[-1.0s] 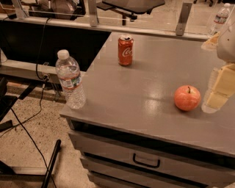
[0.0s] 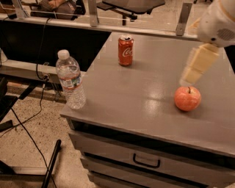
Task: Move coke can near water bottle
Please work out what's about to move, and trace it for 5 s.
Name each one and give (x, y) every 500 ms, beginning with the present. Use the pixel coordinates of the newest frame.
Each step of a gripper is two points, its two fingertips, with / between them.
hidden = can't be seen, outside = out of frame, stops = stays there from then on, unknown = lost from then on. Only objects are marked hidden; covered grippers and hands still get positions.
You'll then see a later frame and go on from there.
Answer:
red coke can: (126, 50) (126, 50) (126, 50) (126, 50) (126, 50) (126, 50) (126, 50) (126, 50) (126, 50) (121, 51) (119, 51)
robot gripper: (184, 83)/(188, 31) (159, 65)/(168, 21) (141, 58)/(152, 21) (131, 56)/(142, 23) (127, 56)/(137, 25) (124, 57)/(134, 27) (121, 57)/(131, 29) (117, 60)/(126, 31) (114, 61)/(123, 32) (114, 58)/(119, 42) (113, 56)/(118, 45)

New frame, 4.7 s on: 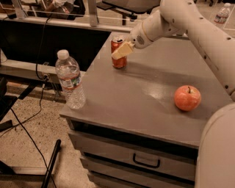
red coke can: (119, 52) (119, 51) (120, 56) (119, 62) (119, 65) (119, 68) (119, 70) (115, 77) (109, 82) (104, 84) (102, 85)
robot gripper: (113, 57)/(117, 46) (113, 55)/(118, 44) (113, 62)/(118, 50) (112, 69)/(117, 55) (111, 72)/(116, 58) (112, 76)/(117, 61) (112, 77)/(117, 63) (107, 85)/(112, 70) (102, 89)/(107, 75) (97, 92)/(102, 77) (95, 93)/(100, 78)

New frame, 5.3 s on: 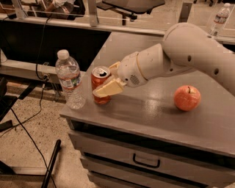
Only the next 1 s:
robot gripper: (94, 93)/(99, 78) (99, 103)/(110, 62) (109, 102)/(119, 54)

